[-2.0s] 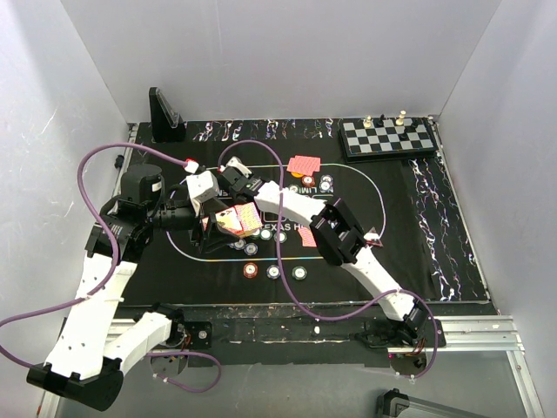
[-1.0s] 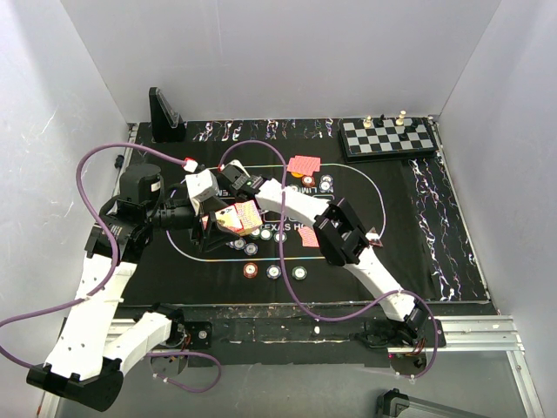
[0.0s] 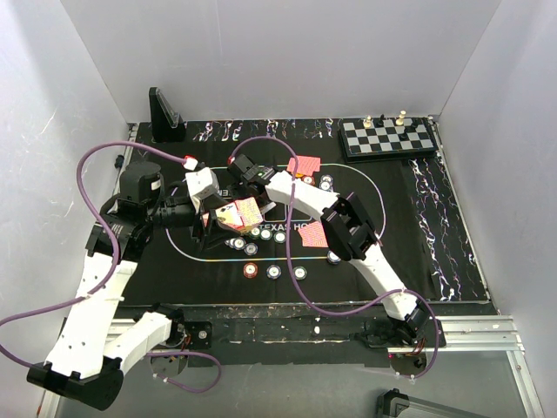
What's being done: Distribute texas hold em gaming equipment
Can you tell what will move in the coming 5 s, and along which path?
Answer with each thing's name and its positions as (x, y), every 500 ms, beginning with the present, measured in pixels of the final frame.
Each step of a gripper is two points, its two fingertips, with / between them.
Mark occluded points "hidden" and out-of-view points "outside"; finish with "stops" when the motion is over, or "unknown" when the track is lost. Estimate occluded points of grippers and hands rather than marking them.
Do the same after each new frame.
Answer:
red-suit playing card: (248, 211) (249, 207) (249, 206) (250, 205) (252, 203) (252, 202) (259, 202) (269, 197) (278, 189) (286, 165) hidden
left gripper: (241, 233)/(232, 203) (243, 229)/(232, 199) (243, 227)/(232, 198) (244, 225)/(233, 197) (246, 222)/(234, 195) (246, 221)/(234, 194) (246, 221)/(234, 194) (246, 222)/(234, 195) stops
right gripper: (252, 205)/(259, 201) (252, 200)/(266, 197) (250, 188)/(265, 186) (269, 185)/(281, 177) (254, 198)/(261, 190) (245, 202)/(248, 198) (255, 203)/(257, 199) (270, 197)/(272, 194) (283, 187)/(285, 185) (286, 167)/(288, 164) (272, 188)/(275, 187)

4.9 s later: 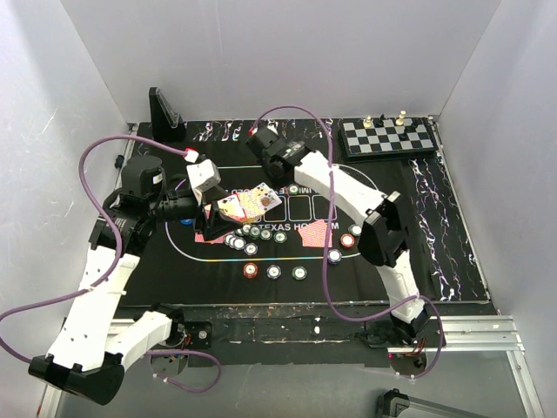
pair of red-backed playing cards: (315, 234) (315, 234) (315, 234) (315, 234) (315, 234) (315, 234) (315, 234) (315, 234) (316, 235) (321, 242) (329, 252)
blue and white poker chip: (334, 256) (334, 256) hidden hidden hidden (334, 256) (334, 256) (334, 256) (334, 256) (337, 260) (342, 266)
right gripper: (275, 186)/(278, 185) (250, 202)/(253, 200) (238, 211)/(242, 208) (237, 214)/(240, 211) (240, 213)/(244, 210) (254, 211)/(259, 209) (271, 217)/(281, 212) (292, 219)/(304, 217) (300, 225)/(313, 222) (297, 215)/(307, 210) (291, 200)/(298, 192)

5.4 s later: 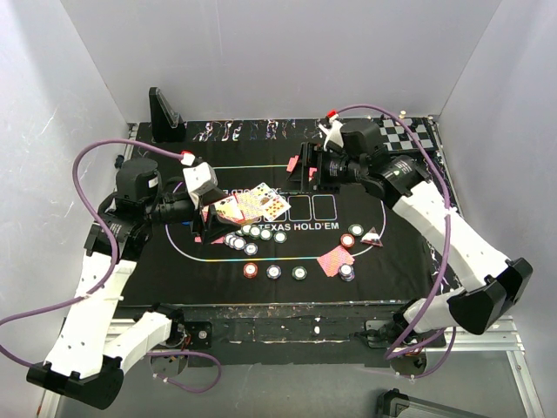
red-backed playing card: (247, 206) (250, 203) (253, 201) (257, 198) (263, 196) (268, 193) (286, 179) (303, 169) (303, 184) (291, 208) (289, 209)
left gripper: (241, 226)/(230, 196) (244, 223)/(232, 194) (246, 220)/(235, 192) (248, 217)/(237, 189) stops
right gripper: (286, 187)/(290, 177) (272, 192)/(276, 184) (259, 197)/(263, 190) (250, 201)/(252, 198) (259, 197)/(261, 194) (272, 192)/(274, 189) (291, 177)/(293, 175) (309, 165)/(311, 163) (307, 181)/(308, 179) (295, 206)/(294, 203) (294, 207)/(293, 205)

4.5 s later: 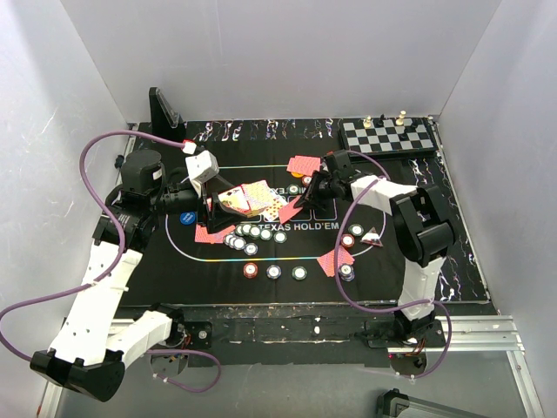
red-backed playing card: (257, 195) (257, 196) (256, 196) (255, 197) (255, 197) (255, 197) (256, 197) (257, 196) (263, 196) (277, 189) (295, 176)
right gripper: (294, 207)/(293, 205) (294, 207)/(293, 205) (298, 210)/(297, 208) (296, 210)/(294, 207) (303, 212)/(292, 209) (299, 178)/(287, 170) (273, 180)/(269, 171) (247, 193)/(252, 187) (259, 194)/(261, 191) (277, 188)/(279, 185) (297, 174)/(298, 171)

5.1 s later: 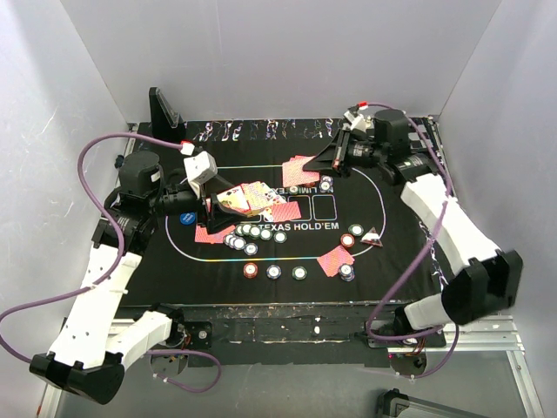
red-backed playing card: (300, 172) (286, 211) stops
right gripper: (302, 170)/(304, 166) (290, 206)/(288, 204) (293, 208)/(291, 205) (305, 212)/(294, 208) (293, 198)/(289, 185) (267, 205)/(270, 186) (268, 209)/(264, 189) (281, 189)/(289, 178) (252, 192)/(257, 185) (246, 203)/(249, 197) (244, 206)/(247, 200)

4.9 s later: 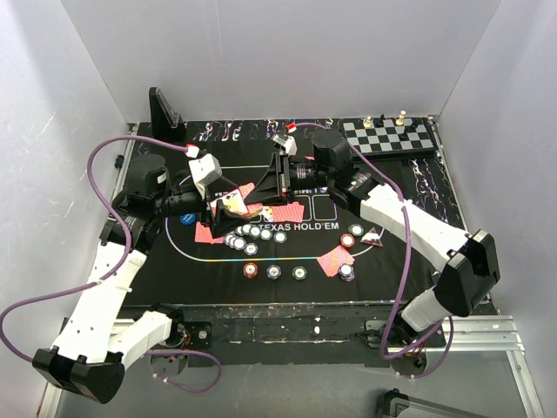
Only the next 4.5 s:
red playing card box: (232, 204) (234, 232) (217, 268) (220, 272) stops
left gripper: (252, 218)/(238, 186) (203, 214)/(229, 190) (186, 194)/(206, 175) (185, 197)/(202, 178) (183, 198)/(198, 181) (184, 209)/(195, 193) (186, 217)/(194, 202) (188, 218)/(196, 203) (191, 222)/(198, 206) (193, 226)/(200, 209)
right gripper: (244, 203)/(247, 197) (245, 224)/(243, 218) (226, 256)/(221, 250) (241, 265)/(228, 265) (247, 244)/(231, 249) (317, 225)/(305, 223) (382, 213)/(375, 204) (392, 224)/(385, 212) stops

